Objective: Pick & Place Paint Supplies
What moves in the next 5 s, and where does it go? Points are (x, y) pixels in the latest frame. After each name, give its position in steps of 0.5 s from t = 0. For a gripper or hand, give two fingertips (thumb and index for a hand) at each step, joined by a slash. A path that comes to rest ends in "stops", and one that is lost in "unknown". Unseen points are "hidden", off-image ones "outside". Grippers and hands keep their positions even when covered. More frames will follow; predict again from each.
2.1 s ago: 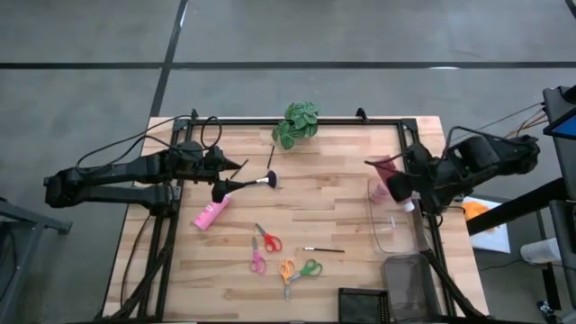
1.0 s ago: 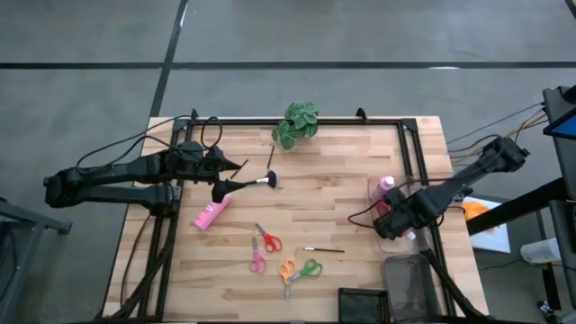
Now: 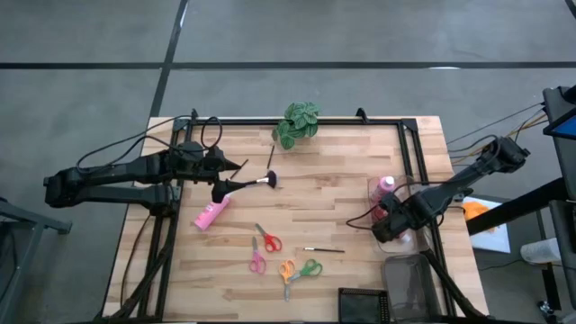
robot's left gripper: (241, 168)/(246, 185) (241, 168)/(246, 185) (241, 168)/(246, 185) (241, 168)/(246, 185) (241, 168)/(246, 185) (241, 168)/(246, 185) (242, 168)/(246, 185) (229, 185)/(236, 195) (213, 181)/(227, 192) (203, 188)/(220, 198) (206, 196)/(222, 205)
robot's right gripper: (382, 228)/(394, 219) (378, 218)/(388, 209) (372, 167)/(381, 150) (356, 165)/(360, 144) (343, 156)/(345, 137) (342, 157)/(343, 138) stops

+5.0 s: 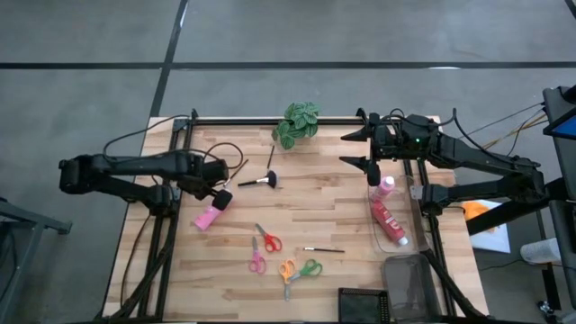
pink paint bottle: (212, 211) (212, 211) (214, 211) (224, 206) (275, 173) (315, 178) (332, 181) (333, 182) (334, 184) stops
robot's left gripper: (206, 196)/(222, 205) (211, 201)/(225, 209) (217, 203)/(223, 207) (227, 200)/(234, 202) (276, 164)/(281, 170) (325, 168)/(330, 176) (334, 173)/(339, 181) (334, 175)/(338, 182) (333, 177)/(340, 190) (330, 178)/(338, 195) (307, 174)/(319, 188)

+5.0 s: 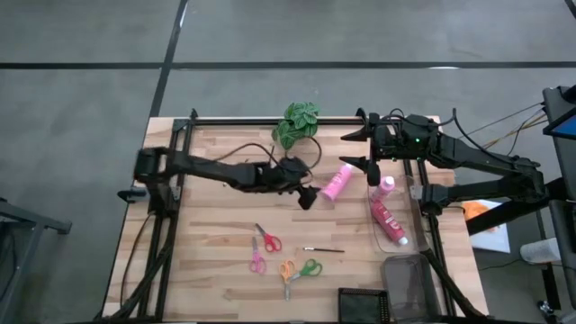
pink paint bottle: (338, 183) (338, 183) (338, 183) (338, 183) (338, 183) (338, 183) (338, 183) (338, 183) (338, 183) (338, 182) (339, 167)
robot's left gripper: (307, 174)/(319, 188) (268, 152)/(283, 165) (259, 143)/(271, 157) stops
robot's right gripper: (339, 158)/(340, 140) (339, 158)/(340, 140) (339, 158)/(340, 140) (339, 158)/(340, 140) (339, 157)/(340, 139) (348, 168)/(351, 152) (348, 169)/(343, 154) (352, 176)/(343, 164) (350, 178)/(340, 167) (349, 180)/(340, 171) (347, 179)/(342, 172)

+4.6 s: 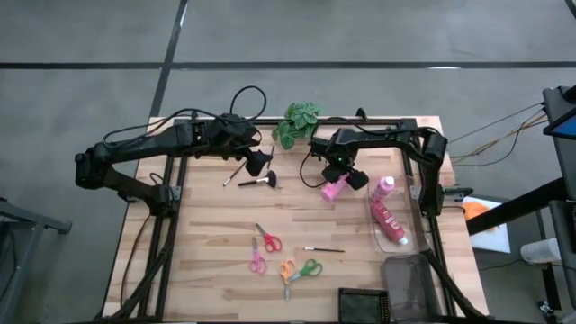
pink paint bottle: (337, 182) (340, 164) (342, 146) (387, 144) (407, 163) (408, 194) (406, 200) (399, 200) (396, 202) stops
hand on the left: outside outside outside outside outside (104, 74)/(112, 83) (43, 166)/(56, 176) outside outside outside outside
robot's right gripper: (349, 181)/(341, 172) (347, 178)/(342, 171) (342, 158)/(343, 148) (385, 154)/(393, 150) (404, 176)/(412, 175) (409, 207)/(419, 207) (410, 211)/(421, 211) (400, 210)/(410, 209) (398, 215)/(408, 213) (393, 216)/(410, 212) (392, 214)/(410, 210)

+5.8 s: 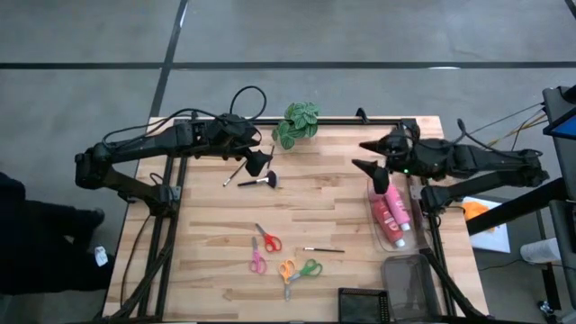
metal floor fan: hidden hidden hidden (68, 243) (93, 121) (107, 42) (133, 6) (161, 11) (213, 19) (255, 29) (272, 46)
hand on the right: outside outside outside outside (11, 167)/(18, 172) (40, 140)/(48, 146) (160, 95)/(161, 106) (207, 78)/(203, 89) (226, 68)/(219, 78) (237, 63)/(229, 71) outside
hand on the left: outside outside (79, 311)/(72, 322) (68, 195)/(59, 211) (75, 80)/(66, 92) outside outside outside outside outside outside
robot's right gripper: (351, 162)/(358, 146) (334, 170)/(337, 153) (334, 173)/(336, 155) (327, 190)/(330, 172) (321, 226)/(324, 208) (323, 244)/(323, 227) (324, 256)/(323, 239) (323, 253)/(322, 237) (322, 246)/(322, 244) (322, 245)/(322, 244) (324, 241)/(324, 240)

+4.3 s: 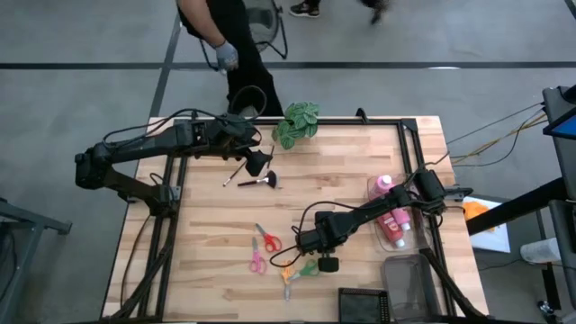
metal floor fan: (248, 22) (265, 39) (280, 53) (283, 57) (287, 61) (289, 61) (283, 42) (242, 29) (210, 19) (238, 9) (281, 0)
hand on the right: (237, 63)/(229, 71) outside outside outside outside outside (227, 83)/(220, 88) (269, 56)/(262, 64) (301, 35)/(293, 46) outside outside
robot's right gripper: (322, 245)/(322, 244) (323, 244)/(323, 243) (327, 234)/(327, 233) (355, 230)/(355, 230) (399, 252)/(400, 251) (412, 276)/(412, 276) (407, 287)/(408, 287) (406, 293)/(406, 293) (405, 296)/(406, 295) (402, 297)/(409, 293) (405, 298)/(413, 293)

